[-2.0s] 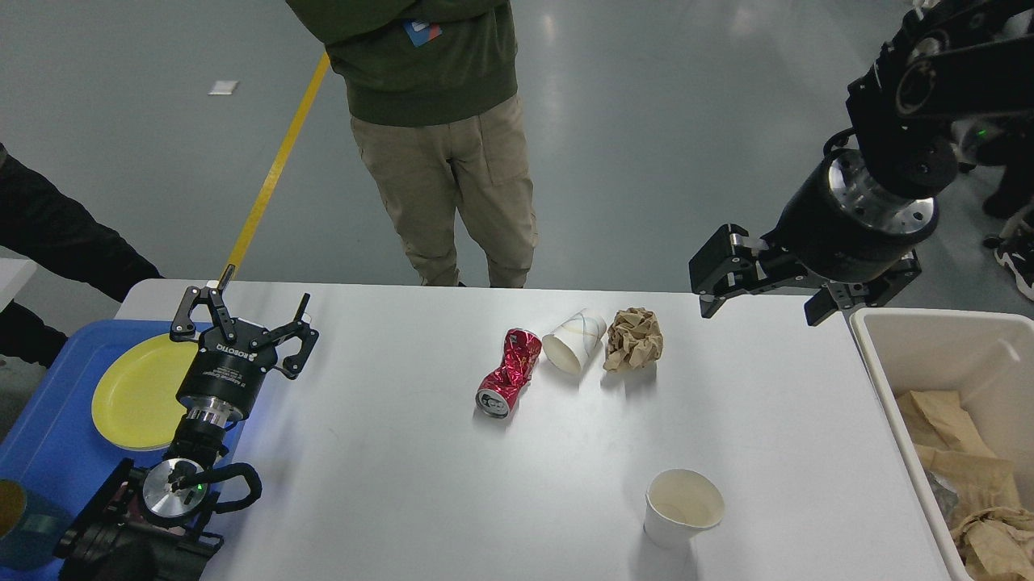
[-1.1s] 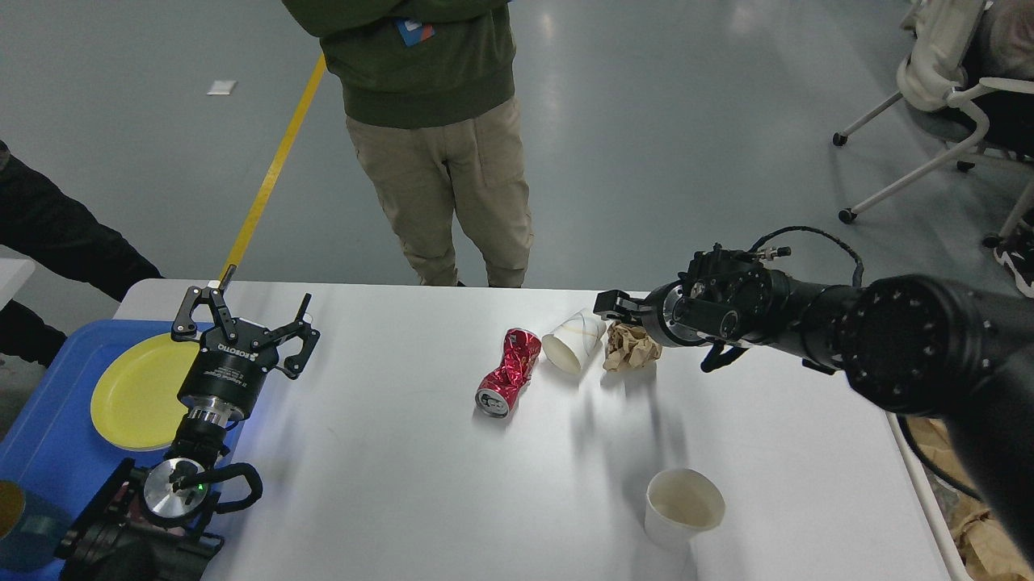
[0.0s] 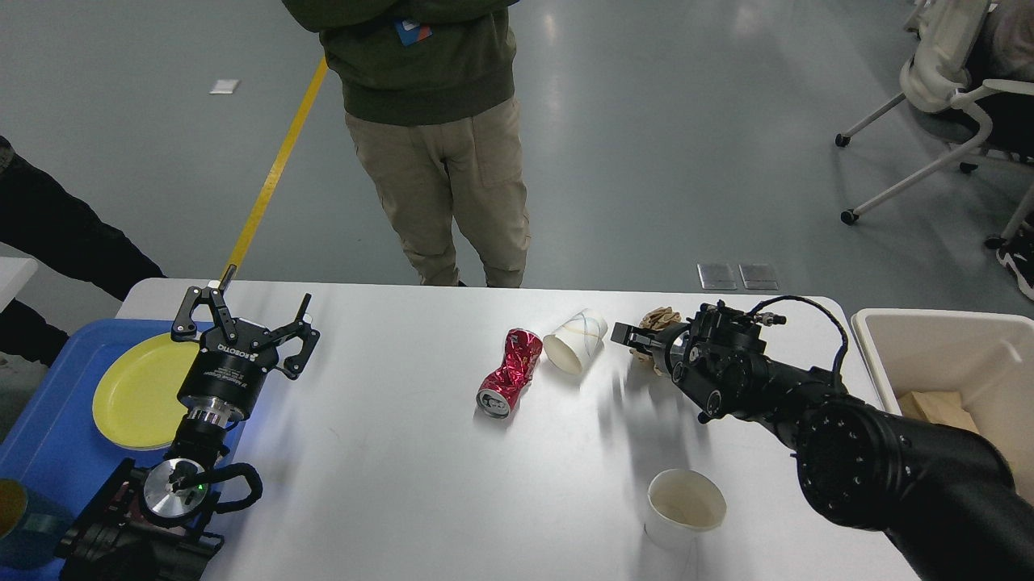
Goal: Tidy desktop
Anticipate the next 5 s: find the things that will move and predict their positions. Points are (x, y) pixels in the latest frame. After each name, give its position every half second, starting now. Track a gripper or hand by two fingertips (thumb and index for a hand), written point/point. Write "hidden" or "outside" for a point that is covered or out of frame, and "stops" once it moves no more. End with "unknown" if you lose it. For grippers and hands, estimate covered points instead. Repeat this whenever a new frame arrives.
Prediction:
crumpled brown paper: (659, 337) (665, 342) (673, 351) (714, 329) (765, 337) (846, 336) (1029, 393) (985, 504) (979, 506) (974, 497) (963, 473)
robot's right gripper: (631, 329)/(678, 343) (660, 345)/(660, 345) (665, 359)/(665, 359) (695, 319)/(695, 319) (764, 337)/(764, 337) (839, 320)/(839, 320) outside (1016, 493)/(1016, 493) (978, 520)/(978, 520) (998, 477)/outside (1001, 460)/outside

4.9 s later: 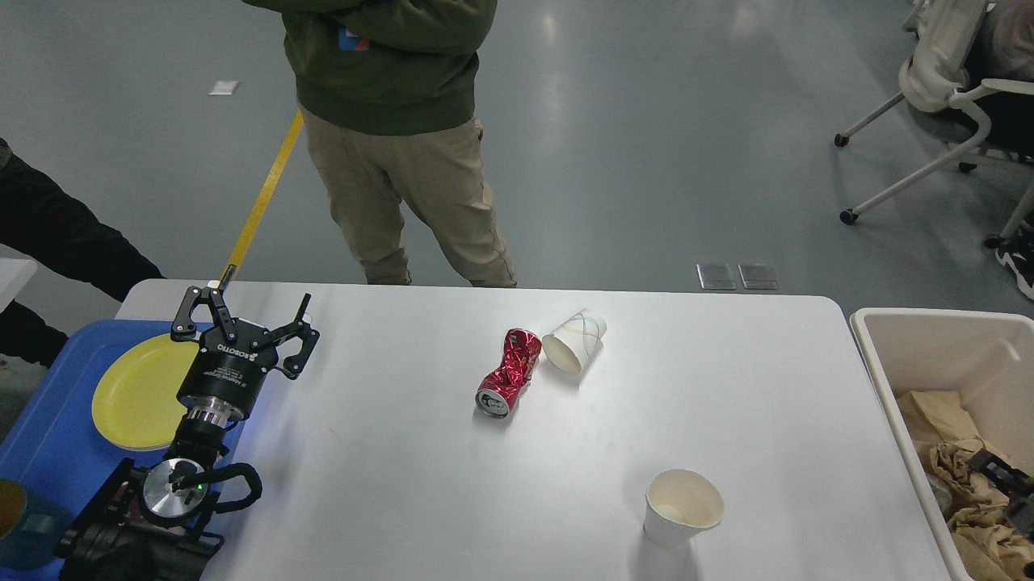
robot's right gripper: (1002, 471)/outside (963, 382)/outside (809, 280)/(896, 286) (759, 288)/(857, 289) (750, 300)/(850, 303) (691, 287)/(783, 286) (576, 274)/(645, 283) (554, 281)/(596, 324) (563, 301)/(601, 344) (559, 295)/(599, 338) (601, 287)/(660, 312)

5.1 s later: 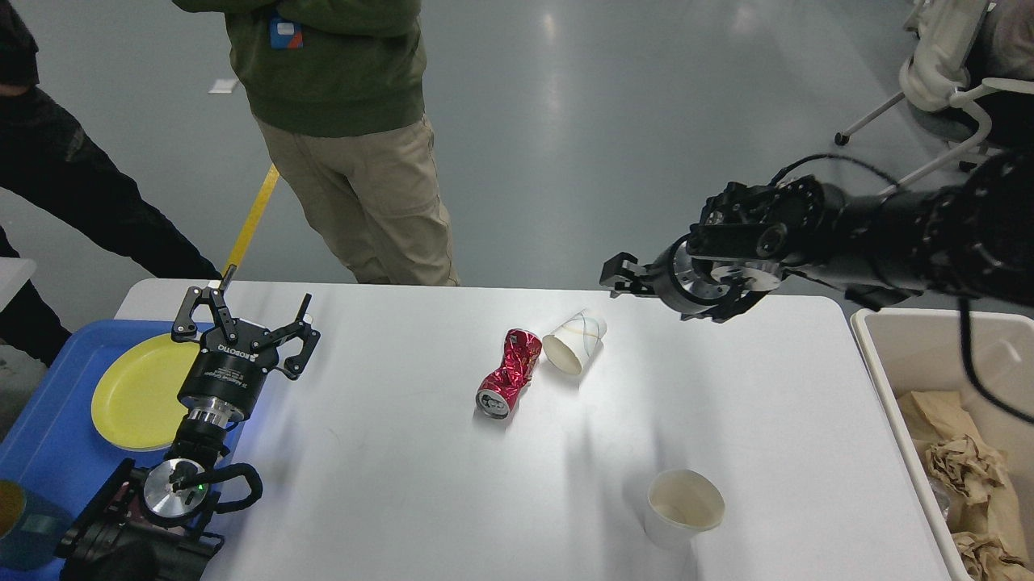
crushed red can: (509, 373) (509, 373) (509, 373) (520, 378) (595, 414) (609, 421) stops
white paper cup with line pattern: (574, 342) (574, 342) (574, 342) (585, 350) (669, 407) (742, 458) (811, 482) (844, 486) (884, 474) (885, 470) (858, 474)
plain white paper cup: (682, 507) (682, 507) (682, 507) (682, 507) (682, 507) (682, 507) (682, 507) (682, 507) (681, 509) (702, 460) (761, 347)
human hand on the right: outside (112, 110)/(144, 109) (318, 249)/(374, 245) (474, 335)/(546, 309) (490, 317)/(526, 303) (320, 253)/(340, 255) (178, 120)/(196, 131) (129, 67)/(144, 77) (60, 69)/(79, 68) (3, 79)/(29, 69) outside
human hand on the left: outside outside (9, 215)/(20, 226) (39, 185)/(50, 201) (65, 171)/(73, 187) (26, 206)/(36, 220) outside outside outside outside outside
robot's right gripper: (626, 283)/(691, 303) (727, 289)/(822, 291) (772, 356)/(882, 361) (775, 403)/(874, 418) (773, 428)/(866, 447) (729, 459)/(806, 481) (683, 490)/(749, 512) (709, 523)/(709, 523) (709, 519)/(709, 519) (719, 475)/(719, 475) (796, 350)/(796, 350)

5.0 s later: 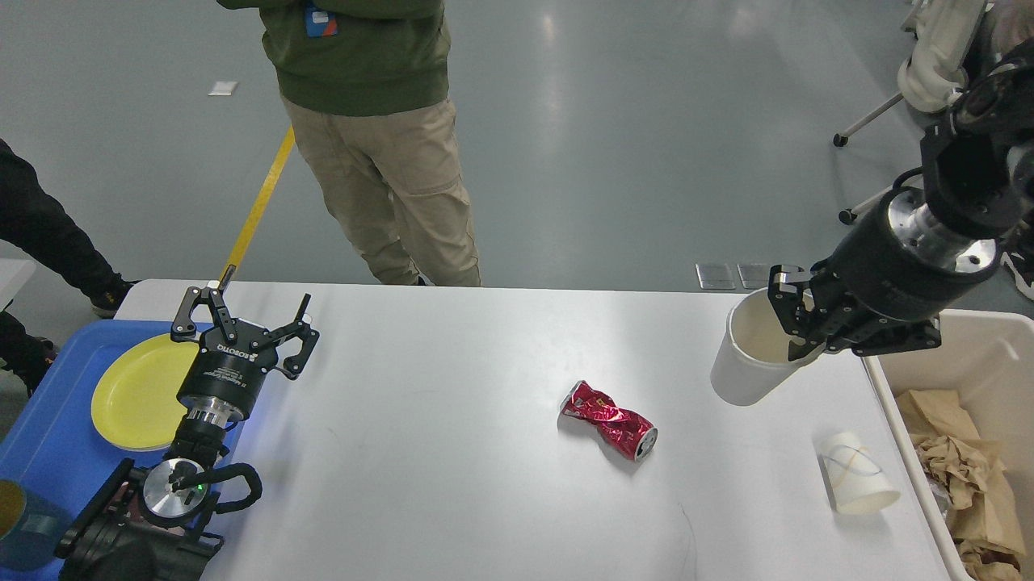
white paper cup with line pattern: (858, 475) (889, 468) (868, 476) (872, 476) (881, 472) (866, 476) (881, 472) (866, 474) stops
plain white paper cup: (761, 347) (766, 325) (862, 316) (991, 410) (1017, 494) (1000, 536) (998, 545) (978, 552) stops
robot's right gripper: (796, 350)/(796, 350) (804, 326)/(804, 326) (897, 318)/(897, 318) outside outside outside (1012, 510)/outside (1016, 465)/outside (925, 384)/(1013, 415) (798, 313)/(892, 327) (740, 317)/(835, 325)

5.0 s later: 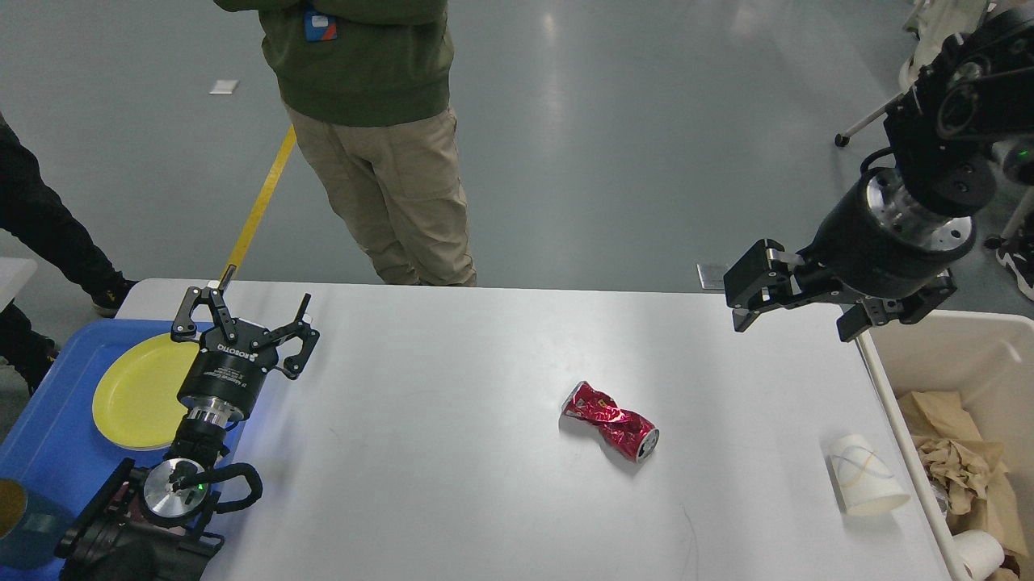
white paper cup with line pattern: (866, 476) (875, 475) (871, 475) (874, 475) (874, 475) (877, 475) (876, 476) (874, 476) (870, 472) (876, 442) (880, 378)
robot's right gripper: (740, 317)/(835, 325) (754, 319)/(849, 325) (768, 348)/(860, 346) (791, 423)/(862, 415) (861, 460)/(930, 455) (836, 457)/(900, 455) (842, 464)/(905, 460) (836, 467)/(888, 465) (861, 475)/(861, 475) (860, 443)/(860, 443) (872, 378)/(872, 378)

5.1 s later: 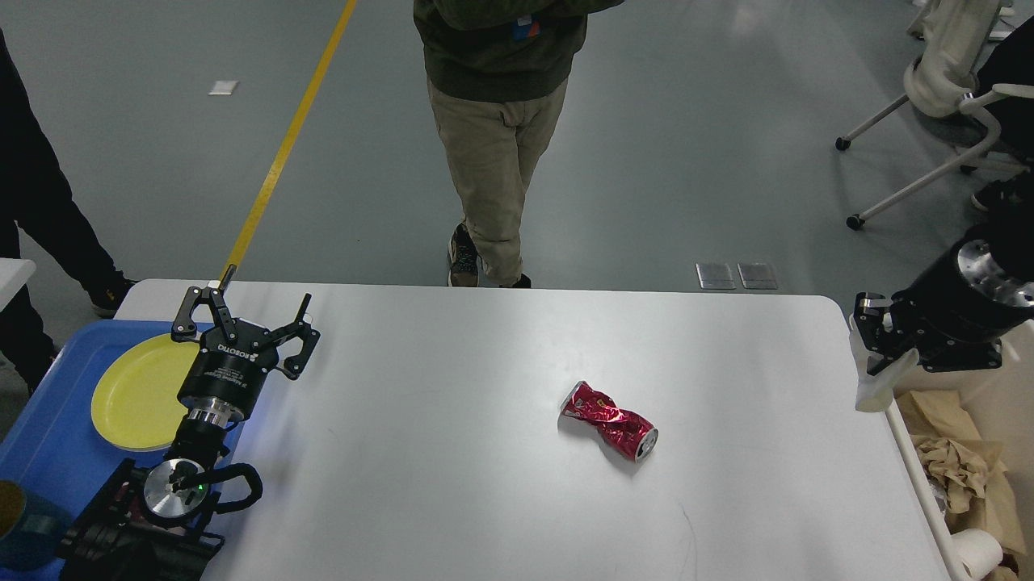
white paper cup with line pattern: (881, 365) (871, 379) hidden hidden (1006, 523) (1009, 506) hidden hidden hidden hidden hidden
robot's right gripper: (875, 366)/(875, 366) (863, 365)/(863, 365) (986, 369)/(986, 369) outside (1011, 518)/(1011, 518) (987, 486)/outside (979, 488)/outside (924, 397)/(1001, 428) (765, 305)/(850, 315) (771, 312)/(872, 330) (771, 318)/(873, 339)

